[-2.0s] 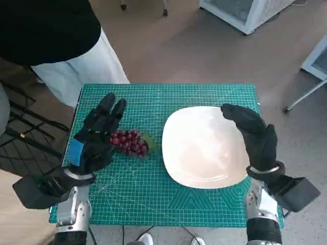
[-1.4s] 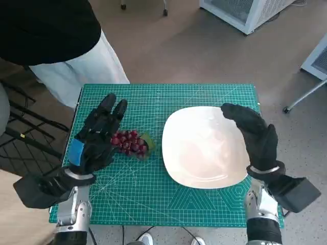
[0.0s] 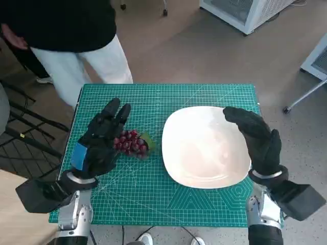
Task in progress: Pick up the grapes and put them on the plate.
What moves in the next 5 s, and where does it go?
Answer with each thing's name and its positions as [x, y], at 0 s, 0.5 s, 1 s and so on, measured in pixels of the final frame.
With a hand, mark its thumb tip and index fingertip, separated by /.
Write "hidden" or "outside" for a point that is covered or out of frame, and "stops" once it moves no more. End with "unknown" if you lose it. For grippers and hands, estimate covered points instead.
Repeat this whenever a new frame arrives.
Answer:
left black-gloved robot hand: [118, 153]/[117, 100] [117, 152]/[117, 99] [117, 152]/[116, 97] [123, 154]/[104, 95] [120, 163]/[100, 101] [124, 163]/[106, 105] [129, 162]/[113, 108] [128, 157]/[117, 110] [130, 154]/[117, 116] [132, 154]/[117, 118] [132, 150]/[117, 116]
right black-gloved robot hand: [275, 131]/[225, 110] [276, 130]/[225, 110] [277, 129]/[224, 109] [279, 128]/[226, 108] [279, 128]/[226, 108] [280, 128]/[227, 108] [281, 128]/[227, 109] [282, 129]/[228, 110] [283, 131]/[229, 111] stops
bare human hand: [26, 42]/[26, 48] [26, 31]/[29, 36] outside outside outside outside outside outside outside outside outside

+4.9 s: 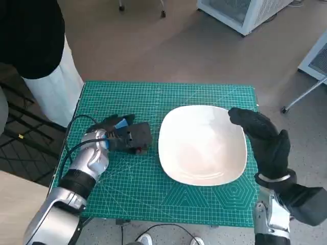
bunch of red grapes: [123, 141] [123, 139] [122, 137] [122, 135] [122, 136] [121, 136] [123, 131] [126, 124] [131, 121] [149, 121] [168, 124]
left black-gloved robot hand: [132, 151]/[116, 116] [131, 147]/[119, 116] [129, 143]/[121, 116] [128, 140]/[123, 117] [128, 141]/[124, 118] [127, 142]/[126, 121] [128, 139]/[127, 115] [128, 135]/[126, 104] [128, 133]/[128, 98] [144, 131]/[148, 99] [165, 133]/[171, 104]
right black-gloved robot hand: [284, 131]/[230, 111] [284, 131]/[230, 111] [284, 130]/[230, 111] [284, 130]/[230, 110] [283, 129]/[229, 110] [282, 128]/[228, 109] [281, 127]/[227, 109] [281, 125]/[226, 107] [281, 125]/[226, 106] [286, 126]/[230, 106] [290, 128]/[235, 106]

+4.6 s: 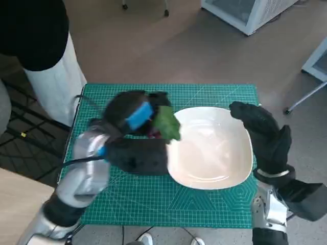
bunch of red grapes: [153, 121] [171, 125] [189, 129] [199, 130] [199, 135] [204, 157] stops
left black-gloved robot hand: [149, 131]/[153, 100] [170, 134]/[175, 105] [190, 136]/[197, 111] [202, 137]/[209, 114] [201, 140]/[212, 115] [201, 149]/[225, 116] [195, 137]/[212, 99] [173, 123]/[175, 73] [139, 127]/[135, 75] [126, 138]/[120, 85] [125, 140]/[118, 88]
right black-gloved robot hand: [287, 126]/[231, 106] [291, 128]/[236, 106] [296, 130]/[240, 106] [299, 131]/[244, 106] [296, 130]/[242, 105] [291, 128]/[238, 106] [291, 127]/[236, 105] [291, 127]/[236, 105] [289, 127]/[233, 105] stops
bare human hand: outside outside outside outside outside [15, 7]/[10, 13] [37, 29]/[36, 39] [52, 35]/[53, 44] [67, 33]/[69, 43] [73, 32]/[77, 41] [73, 33]/[76, 42]

